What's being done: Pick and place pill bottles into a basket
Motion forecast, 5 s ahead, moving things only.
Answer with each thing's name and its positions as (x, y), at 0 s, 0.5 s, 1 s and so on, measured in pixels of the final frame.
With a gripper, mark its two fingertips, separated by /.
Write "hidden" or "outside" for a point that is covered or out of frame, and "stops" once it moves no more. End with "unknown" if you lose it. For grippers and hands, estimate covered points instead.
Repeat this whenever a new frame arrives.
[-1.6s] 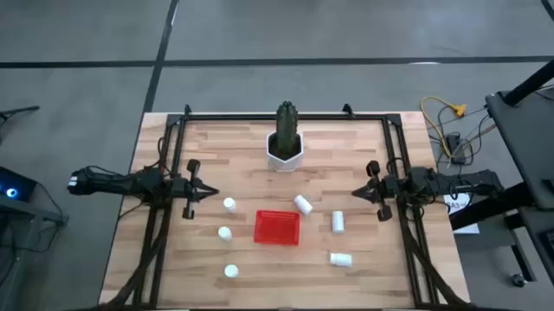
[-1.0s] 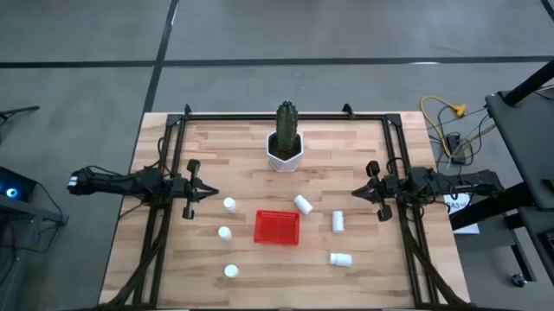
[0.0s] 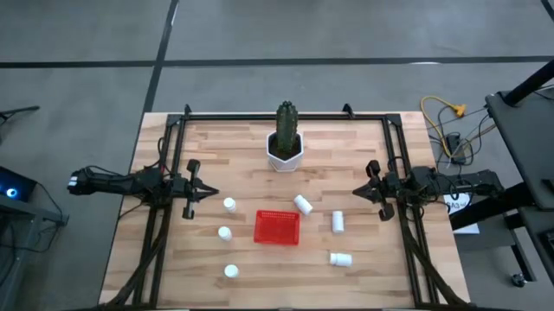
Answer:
robot's right gripper: (353, 192)/(353, 192) (363, 185)/(363, 185) (365, 181)/(365, 181) (338, 186)/(338, 186) (330, 192)/(330, 192) (324, 192)/(324, 192) (324, 192)/(324, 192) (313, 203)/(313, 203) (306, 215)/(310, 208) (305, 212)/(313, 199) (305, 208)/(314, 194)

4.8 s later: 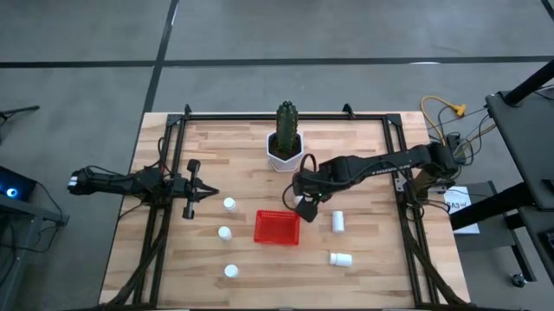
robot's right gripper: (304, 208)/(313, 194) (305, 207)/(314, 194) (304, 209)/(313, 197) (302, 209)/(310, 198) (300, 211)/(308, 201) (300, 213)/(308, 203) (301, 213)/(309, 204) (295, 217)/(302, 208) (295, 213)/(301, 204) (298, 217)/(304, 208) (301, 219)/(306, 212)

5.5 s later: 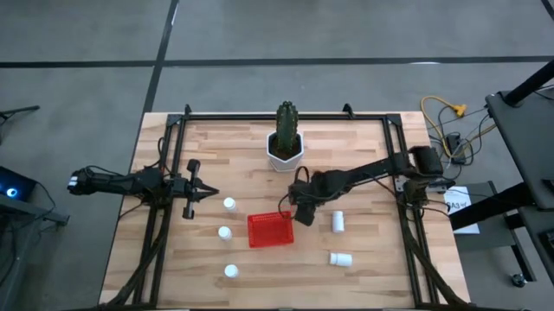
white pill bottle: hidden (290, 176) (293, 177) (285, 176) (279, 176) (275, 177) (274, 178) (272, 179) (270, 182) (268, 184) (267, 185)
robot's left gripper: (219, 192)/(219, 192) (219, 192)/(219, 192) (219, 192)/(219, 192) (219, 192)/(219, 192) (220, 186)/(220, 186) (222, 186)/(223, 186) (232, 183)/(235, 192) (254, 181)/(255, 190) (258, 177)/(259, 185) (259, 177)/(260, 185) (265, 181)/(265, 188)
robot's right gripper: (303, 206)/(306, 199) (289, 177)/(293, 170) (293, 175)/(297, 171) (286, 175)/(288, 171) (282, 172)/(283, 169) (276, 175)/(278, 171) (276, 175)/(277, 171) (273, 177)/(274, 173) (272, 180)/(274, 176) (269, 182)/(270, 177) (268, 182)/(269, 177)

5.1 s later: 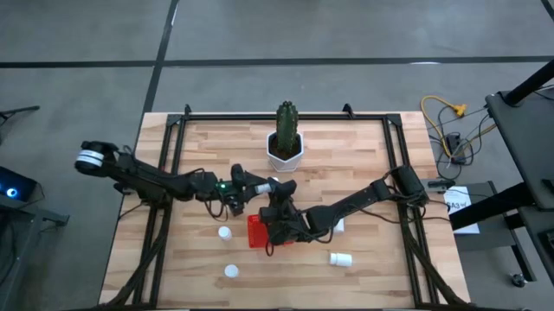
white pill bottle: (267, 185) (267, 185) (266, 186) (266, 186) (264, 186) (259, 184) (254, 188) (248, 206) (252, 217) (263, 219) (272, 219)
robot's left gripper: (268, 181)/(267, 188) (267, 180)/(267, 187) (267, 183)/(267, 188) (267, 183)/(267, 188) (264, 181)/(264, 187) (258, 178)/(258, 184) (253, 180)/(252, 188) (249, 203)/(245, 211) (254, 211)/(249, 219) (265, 217)/(258, 224) (274, 214)/(267, 220)
robot's right gripper: (268, 182)/(269, 178) (268, 182)/(269, 177) (268, 182)/(269, 178) (268, 183)/(270, 177) (268, 185)/(270, 177) (282, 181)/(288, 170) (289, 174)/(296, 164) (296, 166)/(304, 157) (303, 163)/(313, 154) (308, 158)/(319, 150) (324, 149)/(336, 142)

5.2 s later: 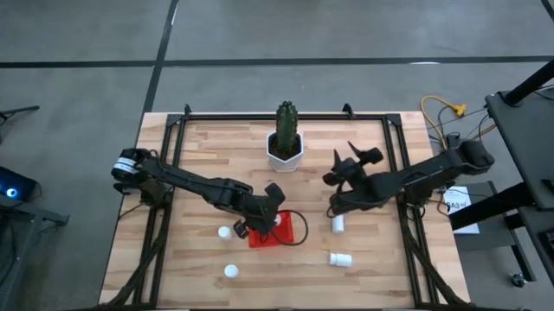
robot's left gripper: (276, 214)/(269, 220) (278, 214)/(272, 220) (279, 213)/(272, 220) (279, 213)/(273, 220) (282, 217)/(276, 223) (284, 212)/(278, 218) (283, 215)/(277, 221) (285, 215)/(279, 221) stops
robot's right gripper: (335, 150)/(347, 143) (349, 171)/(359, 161) (353, 208)/(353, 191) (346, 204)/(343, 189) (345, 202)/(343, 188) stops

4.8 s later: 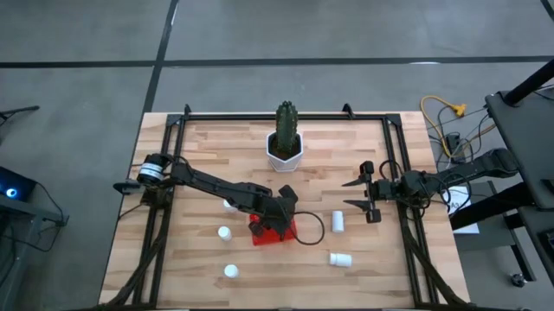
robot's left gripper: (287, 212)/(281, 219) (288, 212)/(281, 219) (288, 211)/(282, 218) (290, 209)/(281, 219) (291, 211)/(282, 220) (287, 209)/(279, 220) (270, 204)/(264, 217) (246, 184)/(246, 200) (236, 163)/(238, 178) (226, 159)/(229, 174) (219, 158)/(222, 173)
robot's right gripper: (343, 200)/(341, 186) (343, 200)/(341, 186) (343, 200)/(341, 186) (343, 200)/(341, 187) (343, 200)/(341, 187) (343, 198)/(341, 185) (343, 197)/(342, 183) (341, 197)/(340, 184) (340, 196)/(339, 183) (340, 190)/(339, 179) (326, 196)/(326, 185)

